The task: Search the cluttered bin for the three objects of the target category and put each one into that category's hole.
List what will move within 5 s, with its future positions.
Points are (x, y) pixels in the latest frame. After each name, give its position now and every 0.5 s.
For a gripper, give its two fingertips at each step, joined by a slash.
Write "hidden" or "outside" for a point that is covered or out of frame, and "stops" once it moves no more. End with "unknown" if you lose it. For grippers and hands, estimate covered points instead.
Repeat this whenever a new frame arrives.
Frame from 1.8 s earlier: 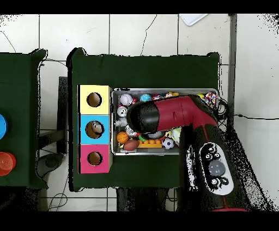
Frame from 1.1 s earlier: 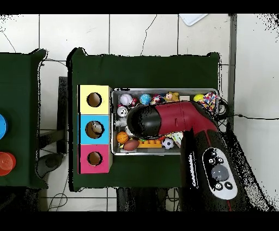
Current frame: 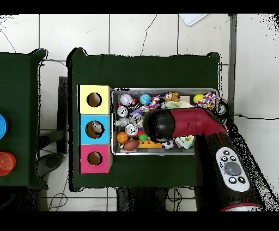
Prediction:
green spiky ball: (173, 115) (173, 115) (173, 115) (173, 115) (173, 115) (173, 115) (169, 110) (164, 103) (160, 98) stops
cream cloth: (184, 113) (184, 113) (184, 113) (184, 113) (184, 113) (183, 112) (180, 113) (177, 113) hidden hidden (139, 114)
pale blue cloth: (184, 132) (184, 132) hidden hidden hidden (183, 132) (180, 131) (173, 129) (164, 127) (153, 129) (136, 132)
gripper: (160, 124)/(165, 124) (172, 129)/(181, 128) (175, 132)/(183, 131) (172, 130)/(180, 129) (173, 129)/(180, 128) (173, 128)/(179, 127) (170, 124)/(170, 124) (159, 118)/(159, 118) (154, 115)/(154, 115) (145, 119)/(145, 119) (122, 127)/(122, 127)

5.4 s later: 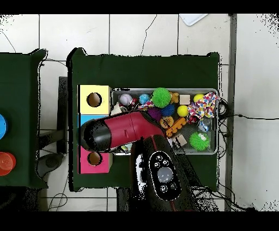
cream cloth: (122, 118) (124, 117) (133, 119) (150, 118) (163, 121) (162, 118) (159, 114) stops
pale blue cloth: (120, 133) (125, 133) (138, 135) (156, 137) (167, 140) (166, 139) (163, 138) (164, 137) (169, 136) stops
polka-dot cloth: (123, 138) (130, 139) (146, 139) hidden (180, 142) (178, 141) (175, 137) (179, 135) (186, 130) (188, 128) (188, 128)
gripper: (114, 129)/(114, 129) (126, 129)/(126, 129) (146, 131)/(146, 131) (166, 134)/(166, 134) (178, 137)/(178, 137) (169, 133)/(178, 132) (164, 128)/(172, 127) (168, 125)/(177, 124) (180, 121)/(189, 119) (184, 117)/(193, 115) (186, 114)/(196, 112)

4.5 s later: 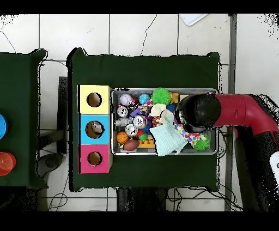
gripper: (184, 116)/(193, 114) (187, 114)/(196, 112) (192, 108)/(201, 105) (196, 103)/(205, 100) (195, 103)/(203, 100) (192, 105)/(200, 102) (195, 106)/(202, 103) (199, 105)/(199, 105) (199, 105)/(201, 104) (200, 108)/(209, 105) (204, 116)/(212, 113)

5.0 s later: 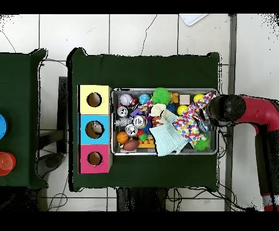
crumpled polka-dot cloth: (205, 106) (203, 104) (201, 103) (199, 102) (199, 103) (201, 104) (183, 103) (151, 110) (135, 114) (133, 115) (133, 115)
gripper: (204, 114)/(212, 112) (202, 121)/(210, 118) (198, 120)/(205, 118) (201, 118)/(201, 118) (202, 119)/(202, 119) (202, 119)/(202, 119) (184, 120)/(184, 120) (153, 127)/(161, 122) (163, 130)/(171, 125) (188, 131)/(197, 128) (194, 132)/(203, 129)

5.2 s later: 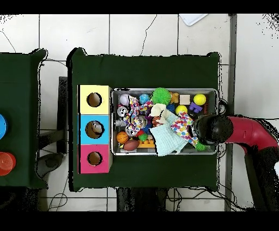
polka-dot cloth: (186, 128) (186, 127) (189, 125) stops
gripper: (192, 129)/(200, 127) (190, 127)/(198, 124) (199, 122)/(207, 120) (212, 118)/(220, 116) (220, 115)/(220, 115) (220, 115)/(220, 115) (220, 116)/(228, 114) (221, 123)/(230, 121) (214, 128)/(222, 126) (205, 130)/(213, 127) (196, 127)/(204, 124)

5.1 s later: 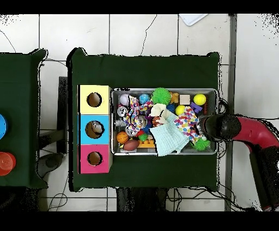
polka-dot cloth: (189, 125) (191, 125) (192, 126) (193, 126) (193, 126) (195, 125) (197, 125) (195, 124) (193, 120) (181, 113) (159, 113)
clear plastic bottle: (204, 122) (204, 122) (204, 122) (204, 122) (204, 122) (204, 122) (204, 122) (205, 120) (205, 115) (194, 107) (173, 106)
gripper: (196, 127)/(203, 124) (198, 128)/(206, 125) (205, 129)/(212, 126) (205, 130)/(212, 128) (204, 128)/(212, 126) (206, 127)/(212, 124) (209, 125)/(209, 125) (210, 125)/(210, 125) (213, 119)/(213, 119) (204, 110)/(204, 110) (183, 109)/(183, 109)

